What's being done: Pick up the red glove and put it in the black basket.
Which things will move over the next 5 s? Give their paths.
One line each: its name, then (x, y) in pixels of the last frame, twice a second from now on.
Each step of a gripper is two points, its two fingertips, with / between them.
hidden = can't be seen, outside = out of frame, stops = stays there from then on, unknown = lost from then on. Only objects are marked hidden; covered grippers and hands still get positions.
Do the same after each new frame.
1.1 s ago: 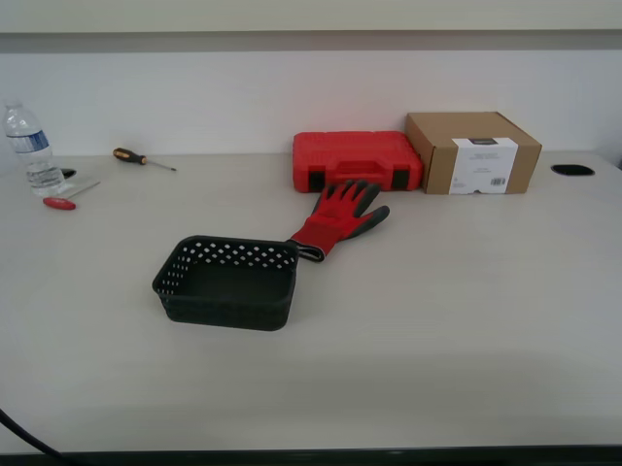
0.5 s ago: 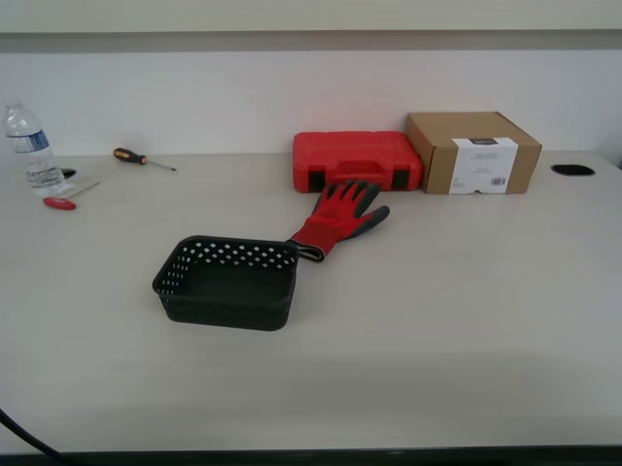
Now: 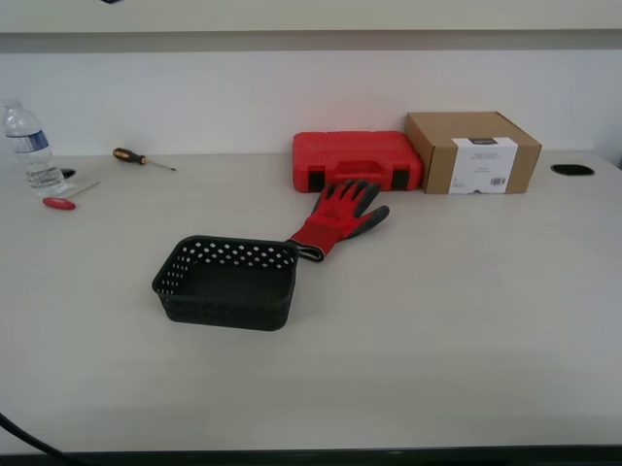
red and black glove: (337, 217) (337, 217) (337, 217) (337, 217) (337, 217) (337, 217) (331, 221) (330, 216) (327, 204) (304, 173) (299, 155)
robot's left gripper: outside (306, 109)/(306, 109) (335, 209)/(335, 209) (332, 209)/(345, 207) (318, 246)/(319, 246) (302, 232)/(332, 230) (296, 247)/(303, 247) (288, 246)/(294, 247) (303, 200)/(303, 200) (300, 135)/(300, 135) (297, 109)/(297, 109)

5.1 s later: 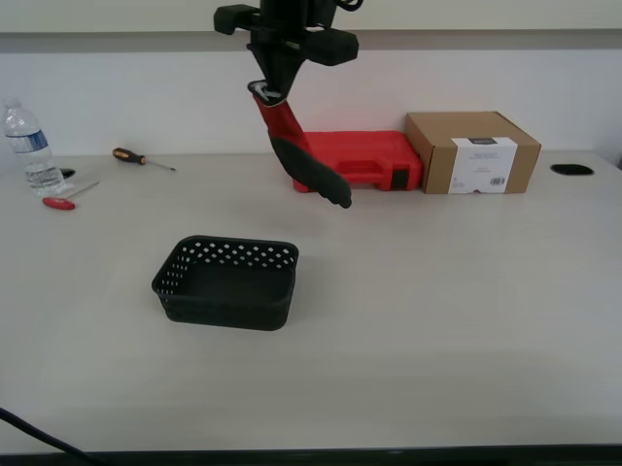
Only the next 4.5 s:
red and black glove: (299, 151) (266, 196) (233, 240) (202, 278) (202, 282) stops
robot's left gripper: (283, 104)/(283, 104) (221, 144)/(221, 144) (209, 202)/(209, 202) (188, 185)/(234, 196) outside outside outside outside outside outside

